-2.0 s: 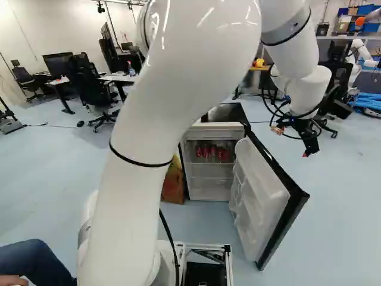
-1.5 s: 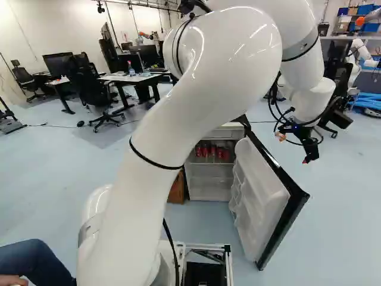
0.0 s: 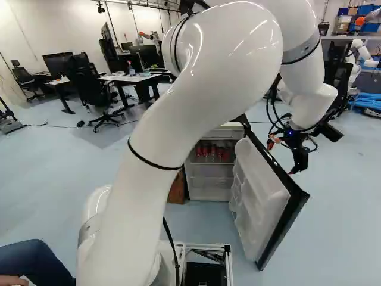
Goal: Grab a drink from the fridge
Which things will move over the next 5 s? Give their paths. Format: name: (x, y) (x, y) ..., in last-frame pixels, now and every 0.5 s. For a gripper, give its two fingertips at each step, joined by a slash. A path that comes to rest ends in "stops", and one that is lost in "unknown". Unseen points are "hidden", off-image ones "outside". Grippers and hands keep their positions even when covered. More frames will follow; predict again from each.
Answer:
black mini fridge door: (266, 198) (256, 198) (233, 193) (224, 188) (217, 183) (213, 181) (211, 179) (210, 177) stops
robot gripper: (268, 150)/(289, 174) (263, 153)/(281, 178) (253, 157)/(271, 183) (243, 160)/(261, 185) (233, 164)/(253, 189) (228, 170)/(253, 192) (228, 175)/(258, 190) (226, 172)/(257, 180) (221, 167)/(252, 171) (213, 161)/(243, 162) (202, 160)/(233, 161)

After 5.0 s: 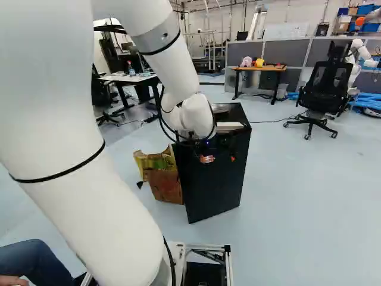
black mini fridge door: (210, 176) (210, 176) (210, 176) (210, 173) (211, 171) (211, 169) (211, 167) stops
robot gripper: (202, 160)/(233, 161) (198, 160)/(226, 157) (197, 158)/(224, 153) (196, 154)/(222, 149) (194, 152)/(220, 147) (193, 149)/(218, 144) (192, 147)/(217, 142) (191, 146)/(216, 142) stops

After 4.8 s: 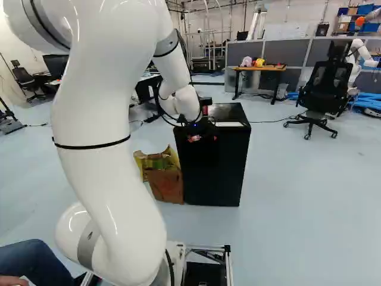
robot gripper: (190, 142)/(215, 140) (190, 144)/(215, 142) (190, 144)/(215, 143) (189, 141)/(215, 140) (187, 142)/(213, 142) (185, 139)/(212, 140) (185, 129)/(212, 128) (187, 118)/(213, 117) (189, 111)/(213, 110) (192, 107)/(213, 105) (194, 106)/(215, 105)

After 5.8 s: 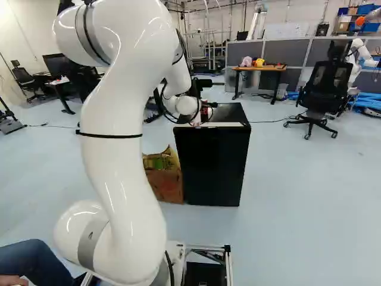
red soda can: (204, 107) (204, 107) (204, 107) (204, 107) (205, 107) (205, 105) (205, 102) (204, 101) (201, 102) (196, 106) (189, 113)
robot gripper: (197, 105)/(217, 105) (198, 105)/(218, 105) (199, 105)/(218, 105) (200, 105)/(216, 105) (201, 105)/(213, 104) (201, 103)/(211, 102) (201, 100)/(211, 100) (200, 99)/(211, 98) (197, 100)/(208, 99) (191, 104)/(203, 103) (183, 111)/(196, 110)

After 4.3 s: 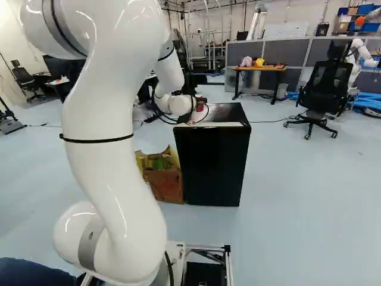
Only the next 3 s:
red soda can: (199, 104) (192, 111) (185, 117) (178, 129) (175, 137) (172, 140) (171, 141)
robot gripper: (194, 101)/(205, 101) (186, 108)/(199, 108) (179, 115)/(192, 114) (171, 126)/(186, 126) (167, 134)/(182, 133) (165, 137)/(180, 137) (164, 138)/(180, 138)

